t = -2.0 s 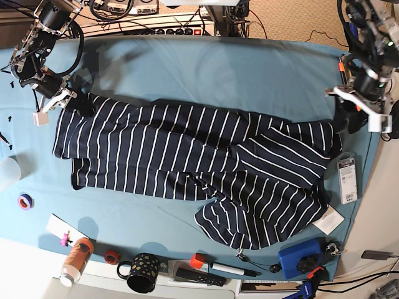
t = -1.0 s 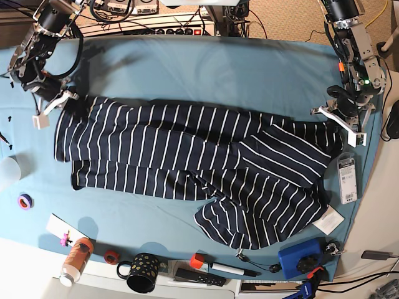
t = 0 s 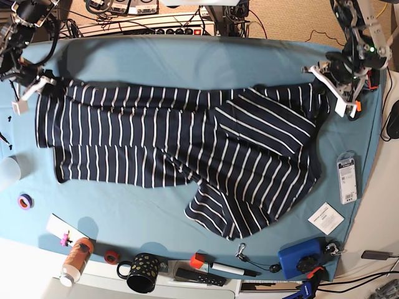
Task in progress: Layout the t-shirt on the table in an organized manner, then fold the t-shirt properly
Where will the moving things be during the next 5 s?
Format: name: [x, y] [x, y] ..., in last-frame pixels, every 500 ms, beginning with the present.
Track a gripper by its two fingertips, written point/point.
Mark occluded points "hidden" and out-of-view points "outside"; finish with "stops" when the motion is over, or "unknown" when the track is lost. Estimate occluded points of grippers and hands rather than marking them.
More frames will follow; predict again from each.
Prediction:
navy striped t-shirt: [191, 145] [183, 128] stops
robot's left gripper: [320, 94]/[318, 94] [318, 81]/[316, 81] [326, 94]/[315, 92] [330, 100]/[319, 97] [330, 102]/[319, 100] [333, 118]/[322, 116] [299, 163]/[289, 159] [281, 203]/[261, 191] [258, 222]/[241, 208] [249, 229]/[235, 213] [240, 217]/[240, 216]
robot's right gripper: [66, 86]/[65, 86] [55, 81]/[53, 81] [13, 116]/[9, 114] [16, 152]/[9, 151] [48, 157]/[39, 156] [57, 152]/[53, 151] [47, 151]/[47, 151] [62, 146]/[54, 145] stops

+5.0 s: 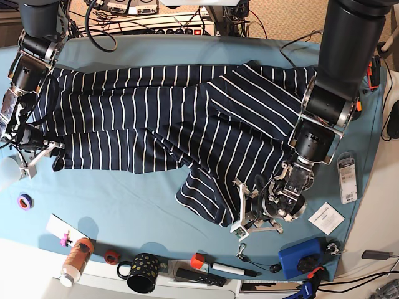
robot's left gripper: [240, 217]/[240, 216] [263, 225]/[262, 224] [240, 236]/[223, 224] [251, 218]/[235, 210] [252, 207]/[251, 206] [272, 193]/[271, 192] [283, 177]/[281, 176] [293, 220]/[283, 214] [261, 223]/[252, 214] [292, 217]/[279, 205] [279, 210]/[264, 203]

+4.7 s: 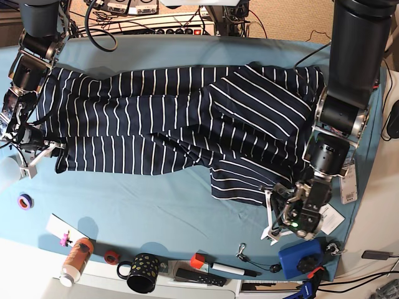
navy striped t-shirt: [186, 128] [186, 128] [186, 128] [186, 128] [186, 128] [189, 132] [192, 137] [192, 137] [192, 137] [188, 139] [183, 140]
robot's left gripper: [287, 209]/[273, 200] [277, 199]/[265, 193] [295, 230]/[282, 222] [285, 205]/[267, 199] [277, 198]/[275, 198] [262, 238]/[261, 237] [255, 244]/[254, 244] [262, 244]/[261, 244] [270, 244]/[268, 243] [270, 240]/[269, 240] [258, 237]/[257, 237]
robot's right gripper: [64, 148]/[56, 146] [64, 146]/[57, 145] [64, 146]/[57, 145] [64, 145]/[57, 144] [64, 144]/[57, 142] [64, 144]/[57, 143] [64, 148]/[57, 147] [53, 159]/[45, 157] [65, 159]/[57, 157] [51, 157]/[51, 157] [41, 155]/[40, 155]

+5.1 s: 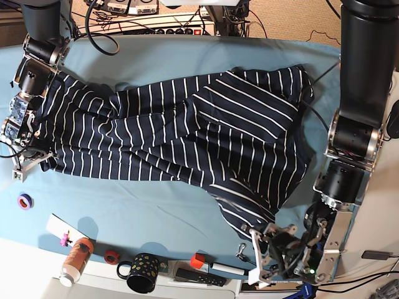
navy striped t-shirt: [183, 140] [182, 136] [181, 133] [179, 129] [178, 126] stops
robot's left gripper: [255, 236]/[254, 236] [246, 212]/[245, 212] [261, 191]/[260, 190] [289, 170]/[288, 170] [280, 142]/[279, 141] [266, 114]/[265, 113] [267, 106]/[265, 105] [265, 84]/[263, 83] [270, 83]/[249, 74] [262, 84]/[241, 74] [262, 84]/[241, 74]
robot's right gripper: [42, 155]/[41, 155] [42, 154]/[42, 154] [42, 154]/[42, 154] [42, 153]/[42, 153] [43, 153]/[42, 153] [43, 154]/[42, 154] [42, 183]/[41, 183] [41, 172]/[41, 172] [54, 162]/[48, 160] [29, 191]/[22, 188] [29, 150]/[21, 145]

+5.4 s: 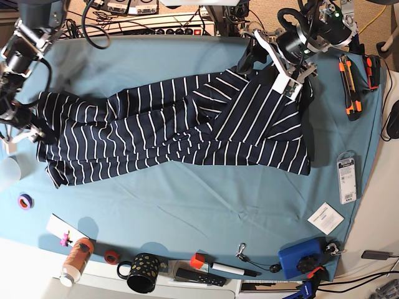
navy striped t-shirt: [177, 126] [180, 126] [167, 128] [163, 129] [171, 127] [179, 125] [182, 124] stops
robot's left gripper: [262, 84]/[241, 74] [262, 84]/[241, 75] [262, 84]/[241, 75] [262, 88]/[241, 78] [299, 92]/[278, 87] [346, 96]/[325, 95] stops
robot's right gripper: [56, 135]/[49, 130] [77, 145]/[70, 140] [69, 146]/[68, 145] [24, 150]/[23, 149] [47, 160]/[45, 160] [94, 133]/[92, 134] [140, 126]/[138, 128] [181, 115]/[174, 123] [109, 158]/[99, 161] [116, 140]/[107, 143] [142, 158]/[133, 162]

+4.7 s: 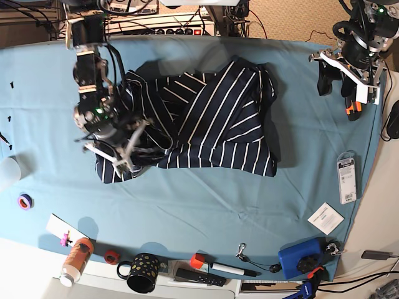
navy striped t-shirt: [183, 123] [182, 123] [182, 122] [181, 121] [180, 120] [180, 120] [179, 120] [179, 120] [186, 119] [225, 121] [237, 126]
robot's left gripper: [345, 97]/[324, 96] [346, 100]/[325, 99] [346, 100]/[325, 99] [343, 105]/[323, 104] [346, 116]/[327, 116] [316, 115]/[289, 113] [283, 115]/[259, 114] [265, 125]/[243, 126] [245, 120]/[243, 120] [320, 132]/[319, 132] [280, 146]/[278, 145]
robot's right gripper: [133, 141]/[125, 144] [159, 166]/[151, 170] [162, 174]/[154, 179] [158, 111]/[150, 116] [191, 110]/[184, 116] [142, 144]/[134, 148] [84, 148]/[75, 149] [69, 146]/[60, 148] [64, 144]/[55, 145] [64, 144]/[55, 145] [64, 147]/[56, 148]

